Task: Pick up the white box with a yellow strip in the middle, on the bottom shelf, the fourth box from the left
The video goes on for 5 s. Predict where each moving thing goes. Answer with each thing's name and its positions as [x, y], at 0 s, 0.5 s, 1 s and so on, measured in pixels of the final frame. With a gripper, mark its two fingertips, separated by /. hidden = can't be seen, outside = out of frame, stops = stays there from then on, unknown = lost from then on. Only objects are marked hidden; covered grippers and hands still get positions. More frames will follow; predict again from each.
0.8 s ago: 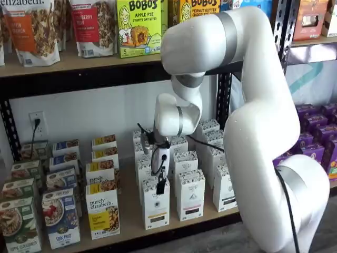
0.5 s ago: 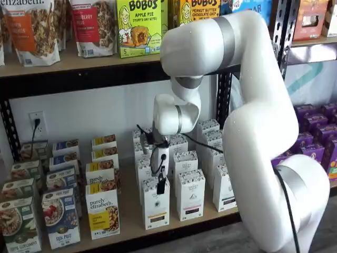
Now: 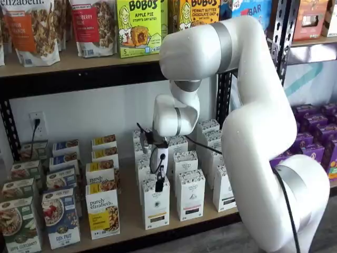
gripper: [159, 189]/[154, 173] [160, 186]/[155, 171] [159, 186]/[155, 172] [159, 189]/[155, 175] [158, 191]/[154, 176] [158, 194]/[153, 179] [159, 195]/[154, 181] [160, 196]/[155, 181] [159, 195]/[155, 183] stops

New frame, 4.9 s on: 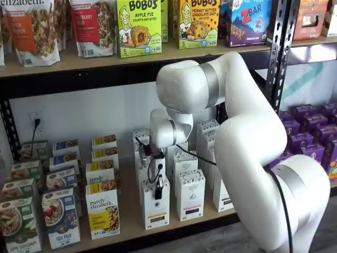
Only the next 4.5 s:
white box with yellow strip: [156, 203] [156, 204] [155, 205] [154, 208] [156, 212] [160, 212] [165, 211] [168, 206] [169, 198] [169, 192]
gripper: [158, 195]/[154, 184] [156, 195]/[154, 186] [155, 196]/[153, 187] [155, 199]/[152, 190] [156, 203]/[153, 194] [160, 205]/[157, 195] [166, 203]/[163, 192] [171, 194]/[167, 184] [173, 185]/[169, 174] [173, 177]/[168, 166]

